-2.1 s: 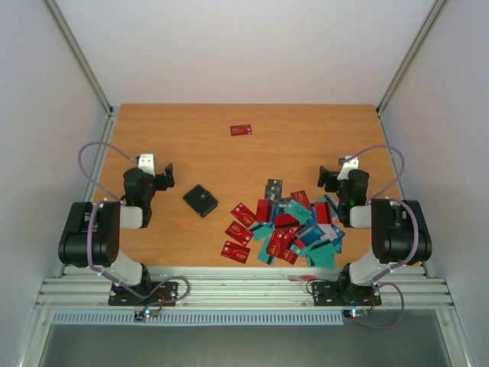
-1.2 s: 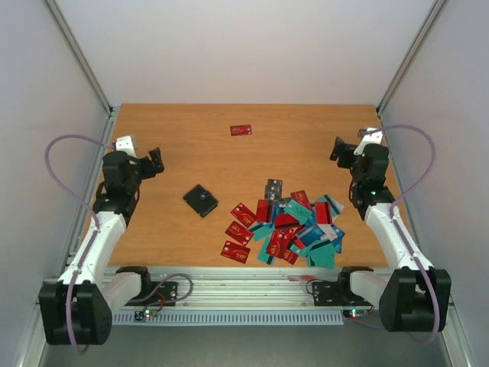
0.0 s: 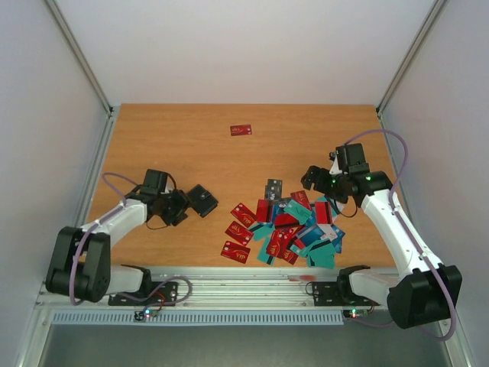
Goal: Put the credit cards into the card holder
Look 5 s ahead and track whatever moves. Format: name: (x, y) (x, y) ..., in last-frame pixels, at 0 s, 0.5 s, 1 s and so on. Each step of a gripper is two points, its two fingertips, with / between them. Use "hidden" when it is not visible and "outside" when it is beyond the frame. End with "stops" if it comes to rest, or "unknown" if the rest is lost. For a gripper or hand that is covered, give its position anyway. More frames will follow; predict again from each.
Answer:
black card holder: (200, 200) (201, 200) (202, 200) (210, 194) (224, 188) (237, 191) (241, 191) (241, 191) (238, 192) (228, 197) (212, 205)
robot's left gripper: (187, 215)/(196, 204) (195, 211)/(200, 205) (197, 206)/(198, 205) (201, 194)/(201, 193) (218, 192)/(218, 191) (231, 195)/(232, 194) (235, 193)/(236, 193) (236, 194)/(237, 194) (235, 193)/(236, 193) (216, 202)/(217, 202) (196, 202)/(207, 200)
robot's right gripper: (300, 186)/(325, 185) (304, 190)/(330, 189) (300, 192)/(326, 190) (268, 196)/(287, 189) (241, 197)/(257, 187) (240, 196)/(251, 191) (244, 196)/(251, 193) (247, 196)/(250, 194) (255, 196)/(255, 196) (242, 203)/(242, 203) (229, 204)/(229, 204)

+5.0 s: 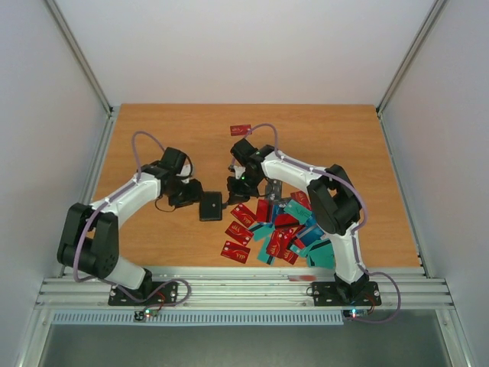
robot's left gripper: (194, 202)/(206, 199) (204, 206)/(221, 210) (211, 205)/(228, 215) (203, 206)/(221, 217) (202, 202)/(221, 213) (197, 194)/(215, 202) (193, 189)/(206, 193) (193, 199)/(194, 199) (191, 202)/(193, 201) (193, 202)/(195, 201) (195, 207)/(197, 206)
robot's right gripper: (229, 204)/(229, 204) (233, 205)/(233, 205) (236, 210)/(236, 210) (237, 209)/(237, 209) (238, 211)/(238, 211) (239, 212)/(239, 212) (240, 212)/(240, 212) (241, 204)/(241, 204) (240, 193)/(240, 193) (236, 187)/(245, 187) (222, 183)/(230, 182)

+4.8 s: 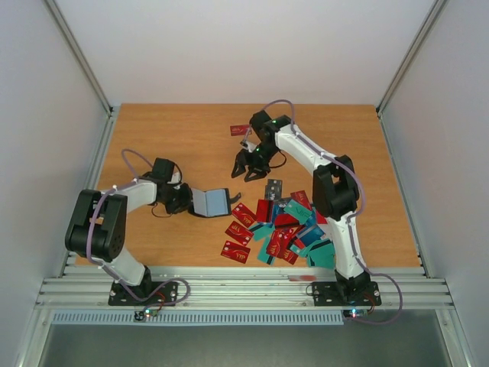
robot's left gripper: (195, 205)/(196, 204) (196, 210)/(199, 209) (191, 213)/(198, 208) (182, 201)/(193, 196) (197, 202)/(207, 199) (213, 213)/(222, 212) (228, 234)/(237, 235) (231, 241)/(240, 244) (228, 246)/(237, 250) (228, 230)/(239, 234) (224, 241)/(235, 244)
robot's right gripper: (232, 180)/(242, 179) (204, 202)/(208, 202) (204, 209)/(208, 210) (201, 202)/(205, 202) (204, 200)/(209, 200) (217, 201)/(222, 199) (254, 241)/(260, 240) (255, 242)/(262, 240) (257, 245)/(264, 244) (259, 245)/(267, 243) (261, 251)/(267, 249)

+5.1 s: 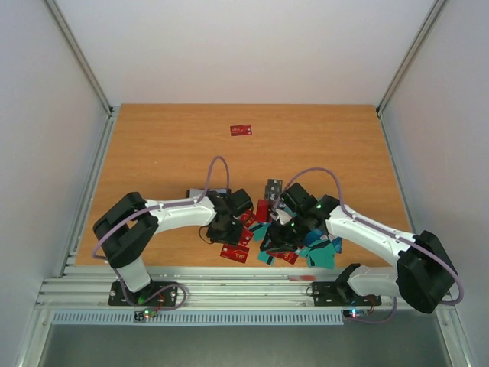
red VIP credit card: (235, 252) (243, 258) (243, 258) (243, 258) (243, 259) (244, 262) (244, 262) (244, 263) (244, 263) (246, 264) (245, 251)
robot's left gripper: (225, 242)/(236, 245) (229, 254)/(240, 258) (231, 251)/(242, 256) (240, 247)/(250, 252) (241, 249)/(252, 254) (244, 253)/(255, 258) (238, 255)/(249, 259) (228, 260)/(237, 263) (230, 260)/(238, 264) (232, 262)/(240, 265) (228, 255)/(238, 260)
robot's right gripper: (262, 252)/(268, 250) (266, 258)/(274, 257) (263, 267)/(273, 267) (258, 272)/(268, 273) (255, 271)/(266, 272) (249, 269)/(258, 271) (247, 271)/(257, 272) (246, 271)/(257, 272) (246, 271)/(256, 272) (247, 271)/(253, 271) (247, 261)/(247, 261)

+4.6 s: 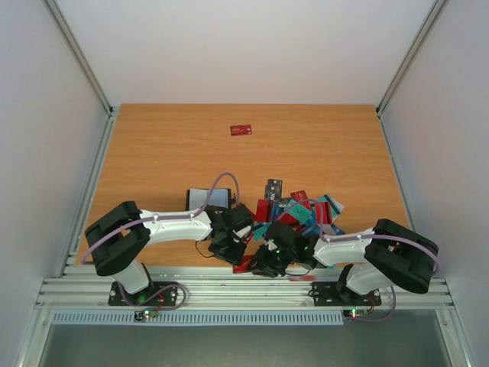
red VIP credit card: (246, 264) (245, 249) (244, 235) (244, 223) (244, 224) (240, 228) (236, 228) (217, 203) (208, 193) (204, 191) (201, 189)
robot's left gripper: (232, 262)/(240, 266) (227, 246)/(238, 251) (215, 205)/(228, 218) (232, 215)/(237, 231) (235, 226)/(237, 237) (238, 226)/(239, 233) (238, 229)/(238, 229) (218, 205)/(218, 205) (200, 185)/(200, 185) (196, 187)/(196, 187) (199, 189)/(199, 189)
robot's right gripper: (248, 271)/(253, 271) (245, 259)/(245, 259) (243, 235)/(243, 235) (254, 231)/(254, 231) (254, 230)/(254, 230) (250, 233)/(250, 233) (249, 232)/(249, 231) (250, 226)/(248, 208) (222, 202)/(229, 194) (212, 199)/(220, 196) (219, 193)/(225, 193)

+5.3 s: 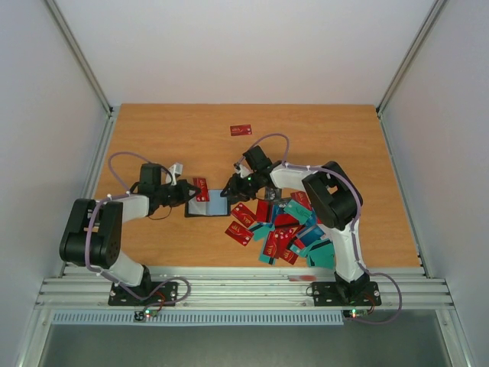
red VIP credit card: (201, 190) (200, 190) (199, 193) (202, 197) (203, 199) (204, 202) (205, 203) (209, 203) stops
robot's left gripper: (200, 190)/(200, 190) (199, 192)/(199, 192) (199, 195)/(199, 195) (202, 198)/(202, 198) (202, 201)/(202, 201) (202, 204)/(202, 204) (204, 204)/(204, 204) (208, 204)/(208, 204) (210, 205)/(212, 203) (201, 204)/(211, 200) (200, 206)/(209, 204)

